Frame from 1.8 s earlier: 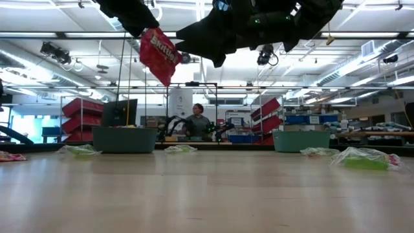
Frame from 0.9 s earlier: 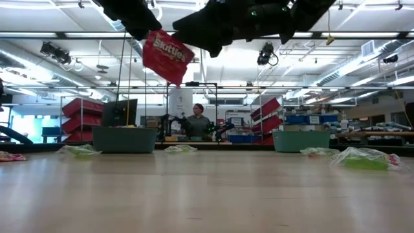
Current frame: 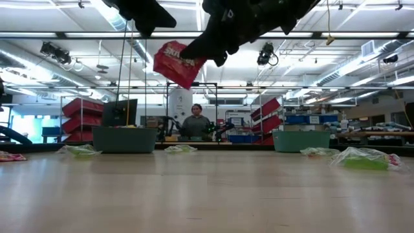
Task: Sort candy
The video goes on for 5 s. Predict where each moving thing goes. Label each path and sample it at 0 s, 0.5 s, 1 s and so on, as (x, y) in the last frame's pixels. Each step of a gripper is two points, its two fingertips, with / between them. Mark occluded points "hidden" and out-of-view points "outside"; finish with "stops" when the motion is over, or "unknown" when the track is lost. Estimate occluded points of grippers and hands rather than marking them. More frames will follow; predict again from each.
red Skittles packet: (179, 63) (220, 82) (273, 113) hidden hidden hidden hidden hidden hidden hidden hidden
red Skittles packet: (8, 157) (8, 157) (8, 157) (8, 157) (8, 157) (8, 157) (8, 157) (8, 157) (8, 157) (26, 142) (70, 106)
robot's left gripper: (174, 26)/(174, 25) (183, 32)/(183, 30) (177, 38)/(177, 38) (177, 38)/(177, 38) (177, 39)/(177, 39) (174, 51)/(174, 51) (170, 61)/(170, 61) (122, 90)/(122, 90) (42, 111)/(36, 106) (18, 144)/(7, 143) (10, 160)/outside
robot's right gripper: (183, 54)/(183, 55) (221, 74)/(221, 74) (273, 106)/(273, 106) (293, 123)/(293, 123) (290, 131)/(292, 132) (285, 124)/(294, 126) (297, 131)/(298, 131) (293, 116)/(294, 116) (284, 103)/(289, 103) (280, 101)/(285, 102) (278, 99)/(283, 100)

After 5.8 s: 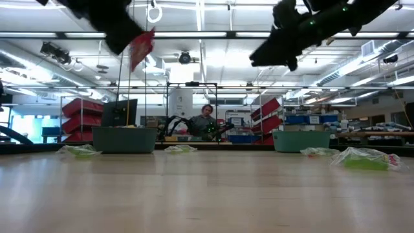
red Skittles packet: (141, 48) (178, 32) (208, 19) (209, 16) (214, 14) (235, 37) (266, 77) (297, 117) (309, 133) stops
robot's left gripper: (147, 44)/(147, 44) (194, 19)/(194, 19) (207, 11)/(207, 11) (206, 6)/(207, 6) (207, 7)/(208, 2) (202, 14)/(204, 9) (189, 22)/(189, 22) (189, 34)/(189, 34) (189, 39)/(189, 39) (190, 42)/(190, 42) (145, 114)/(145, 114)
robot's right gripper: (251, 60)/(253, 64) (221, 28)/(225, 31) (213, 13)/(218, 13) (212, 12)/(213, 12) (218, 14)/(218, 14) (241, 22)/(241, 22) (287, 75)/(287, 75) (308, 116)/(308, 116) (313, 129)/(313, 128) (310, 119)/(312, 114) (305, 117)/(305, 117)

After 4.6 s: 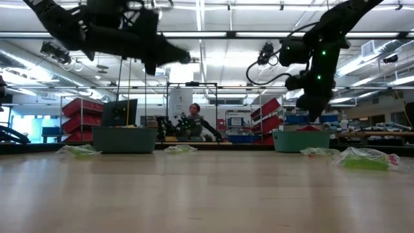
gray-green plastic bin: (125, 140) (125, 140) (131, 140) (138, 140) stops
green candy in clear wrapper: (364, 159) (364, 159) (364, 159) (364, 159) (364, 159) (364, 159) (364, 159) (364, 159) (363, 160) (363, 162) (354, 162)
robot's left gripper: (190, 54)/(190, 54) (127, 123)/(127, 123) (123, 135)/(123, 135) (126, 133)/(126, 133) (151, 111)/(151, 111) (169, 94)/(169, 94) (166, 97)/(166, 97) (165, 98)/(165, 98) (162, 100)/(162, 100) (165, 97)/(165, 97) (168, 95)/(168, 95)
robot's right gripper: (312, 121)/(313, 119) (303, 114)/(303, 113) (299, 105)/(299, 105) (300, 105)/(300, 105) (306, 89)/(306, 89) (408, 72)/(406, 73) outside outside outside outside (305, 105)/(305, 105)

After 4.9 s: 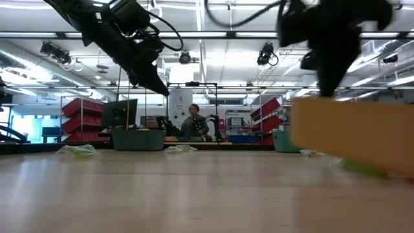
yellow plastic bin: (365, 135) (277, 132) (240, 131) (238, 133) (245, 141) (245, 141) (245, 141) (237, 141) (230, 141) (225, 140) (225, 140)
green candy in clear wrapper: (362, 163) (320, 156) (305, 153) stops
robot's left gripper: (168, 95)/(168, 95) (169, 94)/(169, 94) (184, 84)/(184, 84) (206, 119)/(206, 119) (205, 125)/(205, 125) (195, 109)/(195, 109) (178, 104)/(178, 104) (176, 107)/(176, 107) (175, 110)/(175, 110) (169, 121)/(169, 121) (167, 133)/(168, 135)
robot's right gripper: (328, 101)/(328, 101) (261, 109)/(261, 109) (254, 116)/(254, 116) (258, 116)/(258, 116) (261, 127)/(264, 127) (276, 125)/(271, 124) (270, 126)/(269, 126) (250, 144)/(250, 144) (226, 141)/(226, 141) (220, 119)/(220, 119) (222, 87)/(223, 86)

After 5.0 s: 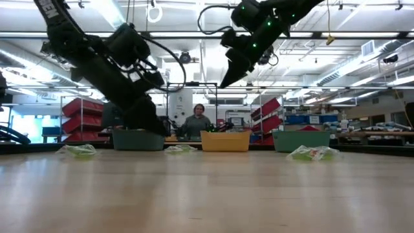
green candy in clear wrapper: (176, 150) (177, 149) (181, 147) (206, 116) (215, 123) (213, 133) hidden hidden hidden hidden hidden
green candy in clear wrapper: (184, 148) (184, 148) (184, 148) (184, 148) (184, 148) (184, 148) (184, 148) (184, 147) (184, 142) (189, 134) (202, 121)
robot's left gripper: (167, 133)/(168, 135) (170, 146)/(173, 150) (180, 143)/(180, 143) (207, 113)/(207, 113) (214, 114)/(214, 114) (213, 131)/(213, 131) (201, 123)/(202, 124) (183, 138)/(184, 138) (179, 149)/(180, 149) (184, 124)/(184, 124) (207, 112)/(207, 112)
robot's right gripper: (222, 87)/(223, 86) (235, 104)/(236, 104) (244, 96)/(245, 96) (265, 81)/(265, 81) (268, 82)/(269, 82) (268, 82)/(269, 82) (268, 82)/(269, 82) (268, 82)/(268, 82) (267, 81)/(268, 82) (267, 81)/(268, 82) (263, 77)/(264, 77)

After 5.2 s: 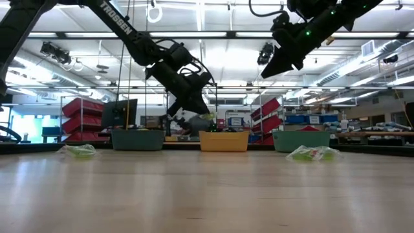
green candy in clear wrapper: (305, 153) (305, 153) (305, 153) (305, 153) (301, 152) (280, 147) (260, 143) (240, 139) (224, 136) hidden hidden
green candy in clear wrapper: (323, 153) (323, 153) (323, 153) (323, 153) (320, 153) (308, 153) (305, 153) stops
robot's left gripper: (207, 114)/(208, 113) (208, 115)/(211, 113) (214, 95)/(214, 95) (190, 79)/(190, 79) (165, 86)/(165, 86) (155, 83)/(155, 83) stops
robot's right gripper: (262, 76)/(263, 76) (264, 80)/(265, 81) (272, 98)/(272, 98) (296, 123)/(298, 124) (298, 142)/(303, 145) (281, 147)/(281, 147) (240, 103)/(240, 103) (222, 120)/(222, 120) (221, 133)/(223, 134) (232, 102)/(236, 105) (286, 122)/(288, 124)

